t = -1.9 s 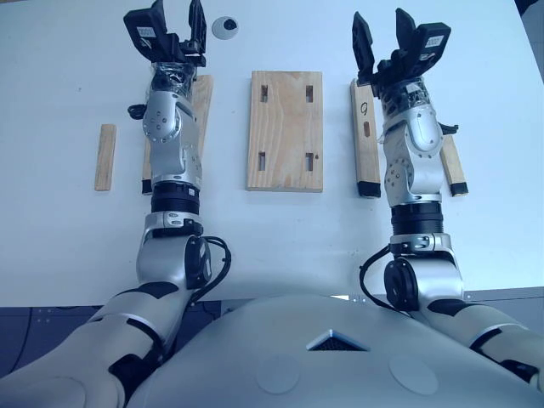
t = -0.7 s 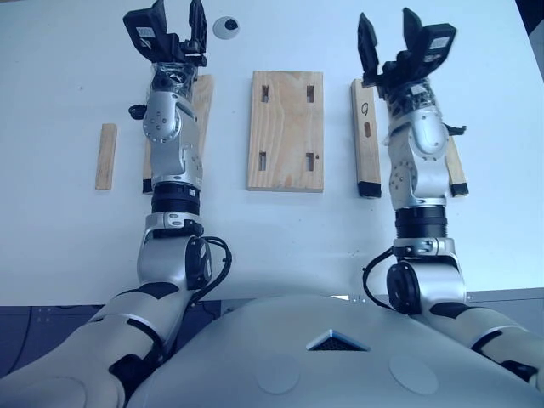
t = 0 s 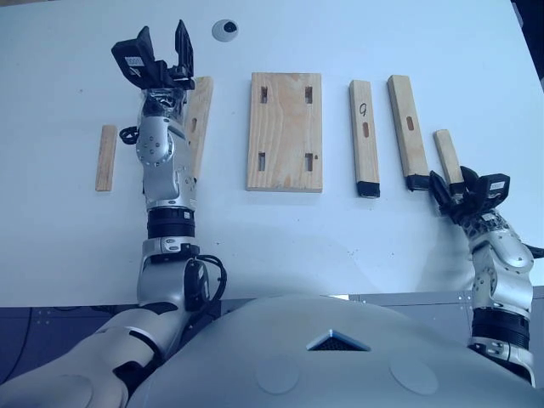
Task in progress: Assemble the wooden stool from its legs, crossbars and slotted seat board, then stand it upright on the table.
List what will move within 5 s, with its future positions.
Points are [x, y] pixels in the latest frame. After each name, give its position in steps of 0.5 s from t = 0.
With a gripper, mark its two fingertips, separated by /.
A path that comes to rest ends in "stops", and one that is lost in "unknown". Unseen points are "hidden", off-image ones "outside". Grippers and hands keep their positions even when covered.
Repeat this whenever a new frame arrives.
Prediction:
short wooden crossbar with black tape: [451, 161] [494, 120] [350, 48] [301, 37] [263, 45] [140, 68] [125, 92] [130, 106] [132, 110] [130, 109] [127, 109]
left gripper: [146, 26]/[181, 20] [151, 9]/[187, 6] [260, 1]/[278, 0] [279, 0]/[291, 0] [241, 7]/[251, 6] [118, 43]/[128, 38] [105, 70]/[115, 67] [112, 89]/[122, 84] [114, 93]/[124, 89] [117, 103]/[132, 100] [124, 134]/[152, 132]
right gripper: [431, 171]/[462, 167] [482, 136]/[504, 139] [346, 74]/[367, 60] [300, 69]/[322, 45] [301, 74]/[326, 47] [338, 71]/[371, 49] [341, 76]/[373, 55] [338, 79]/[370, 57] [337, 83]/[368, 61] [340, 89]/[372, 68] [352, 97]/[383, 79]

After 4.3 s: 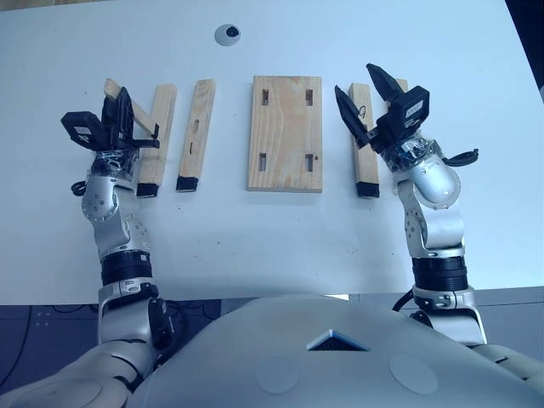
short wooden crossbar with black tape: [132, 109] [128, 109] [125, 110] [127, 108] hidden hidden [318, 3] [321, 6] [327, 12] [312, 61] [316, 74]
wooden leg with black tape: [156, 141] [155, 135] [153, 129] [154, 125] [204, 30] [286, 16] [340, 27] [343, 37] [356, 54] [368, 82] [377, 91]
left gripper: [114, 91]/[124, 87] [121, 122]/[144, 119] [129, 153]/[163, 152] [137, 160]/[167, 159] [196, 51]/[222, 48] [269, 51]/[286, 51] [311, 73]/[321, 76] [306, 77]/[315, 80] [261, 78]/[271, 79] [207, 43]/[215, 40] [215, 41]/[224, 37]
right gripper: [336, 85]/[367, 64] [347, 94]/[379, 75] [359, 103]/[390, 85] [357, 107]/[388, 90] [355, 59]/[382, 51] [343, 20]/[363, 17] [330, 2]/[346, 0] [323, 5]/[336, 0] [340, 31]/[338, 19] [325, 88]/[345, 76] [329, 107]/[350, 85]

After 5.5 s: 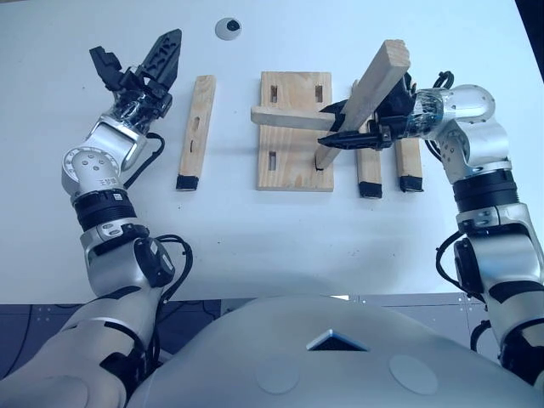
short wooden crossbar with black tape: [296, 118] [297, 127] [301, 132] stops
wooden leg with black tape: [363, 104] [363, 116] [367, 121] stops
wooden leg marked 9: [366, 139] [366, 139] [366, 139] [366, 139] [366, 139] [365, 132] hidden hidden [356, 6] [351, 8] [246, 41]
left gripper: [173, 33]/[181, 29] [170, 40]/[178, 36] [168, 31]/[176, 27] [174, 42]/[183, 38] [183, 59]/[191, 54] [191, 59]/[199, 56] outside outside outside outside [214, 22]/[234, 28]
right gripper: [317, 141]/[320, 111] [318, 155]/[327, 124] [361, 168]/[373, 131] [363, 166]/[383, 139] [352, 159]/[380, 147] [358, 149]/[383, 141] outside outside outside outside outside

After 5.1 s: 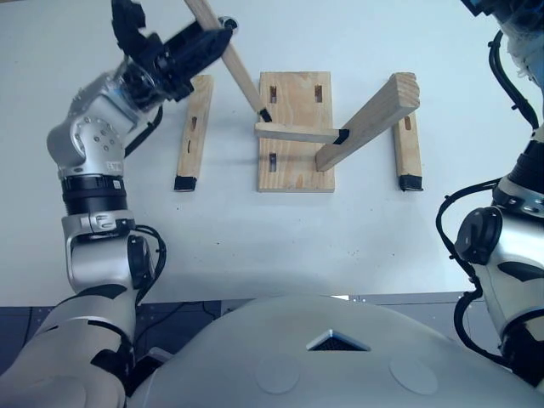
slotted wooden seat board: [296, 132] [299, 128] [302, 125] [304, 123] [304, 123] [306, 123] [309, 122] [312, 121] [310, 120] [307, 117] [308, 115]
short wooden crossbar with black tape: [302, 133] [304, 128] [306, 123] [308, 120] [308, 120] [312, 119] [317, 118] [321, 117] [321, 114] [320, 109] [326, 102]
wooden leg with black tape: [368, 122] [370, 119] [373, 116] [374, 114] [375, 114] [378, 113] [385, 112] [389, 112] [387, 108] [385, 104] [392, 103]
wooden leg marked 9: [224, 48] [224, 70] [223, 91] [228, 101] [241, 95] [250, 95] [257, 97] [263, 98] [264, 98] [268, 97] [284, 91]
left gripper: [214, 22]/[234, 28] [228, 54]/[241, 70] [242, 86]/[248, 111] [255, 104]/[257, 134] [265, 102]/[267, 131] [272, 103]/[274, 131] [278, 104]/[281, 132] [282, 105]/[286, 132] [282, 104]/[286, 131] [283, 102]/[288, 130] [294, 97]/[298, 129]
right gripper: outside outside outside outside [396, 0]/[430, 0] [372, 29]/[400, 19] [329, 100]/[336, 68] [305, 137]/[302, 100] [307, 126]/[306, 104] [304, 123]/[304, 101] [306, 122]/[307, 92]

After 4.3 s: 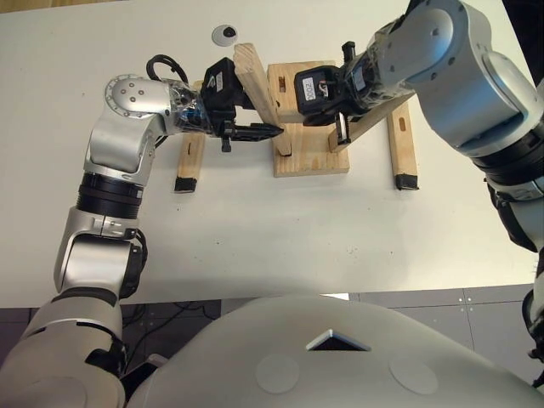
slotted wooden seat board: [307, 118] [308, 116] [309, 114] [308, 115] [305, 118] [304, 114] [304, 116] [292, 156] [293, 162] [297, 157] [300, 147]
short wooden crossbar with black tape: [318, 111] [324, 105] [330, 98] [333, 94] hidden [329, 94] [336, 100] [347, 128] [354, 124] [360, 113] [349, 81]
wooden leg with black tape: [382, 105] [389, 103] [397, 102] [396, 97] [388, 86] [385, 58] [390, 64] [375, 75] [369, 68] [366, 58] [332, 41]
wooden leg marked 9: [262, 99] [278, 93] [293, 88] [292, 93] [278, 105] [285, 91] [295, 104] [344, 158] [367, 160] [381, 146] [384, 101]
left gripper: [279, 104]/[284, 131] [290, 99]/[294, 130] [300, 95]/[304, 128] [299, 100]/[304, 133] [289, 110]/[298, 138] [294, 98]/[305, 122] [284, 121]/[298, 157] [249, 76]/[269, 117] [240, 67]/[263, 105] [238, 72]/[264, 105] [238, 87]/[262, 121]
right gripper: [303, 124]/[303, 105] [305, 122]/[306, 96] [307, 121]/[309, 86] [301, 119]/[298, 74] [324, 100]/[320, 40] [334, 125]/[348, 79] [293, 149]/[314, 131] [314, 185]/[326, 168] [326, 206]/[333, 185] [334, 220]/[336, 197] [336, 200]/[339, 177]

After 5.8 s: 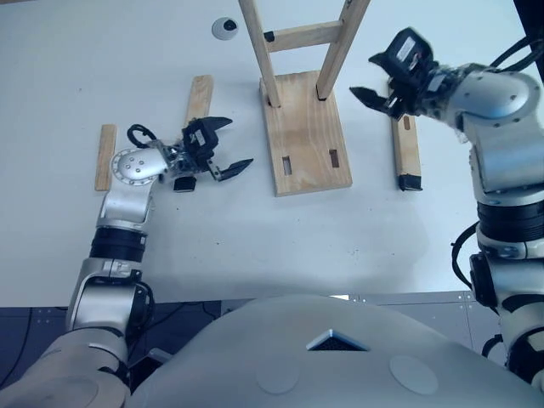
short plain wooden crossbar: [105, 157] [105, 157] [106, 158] [112, 155] [120, 150] hidden hidden hidden hidden [430, 92] [434, 98]
left gripper: [233, 121]/[253, 159] [104, 111]/[146, 120] [94, 149]/[127, 150] [103, 151]/[123, 152] [114, 145]/[130, 147] outside [279, 0]/[303, 7] [288, 0]/[316, 23] [248, 5]/[279, 26] [156, 15]/[190, 13] [156, 22]/[189, 20]
right gripper: [349, 88]/[369, 59] [424, 54]/[459, 33] [421, 61]/[455, 42] [405, 55]/[438, 37] [400, 36]/[434, 18] outside outside outside outside [441, 66]/[458, 70] [447, 73]/[463, 79]

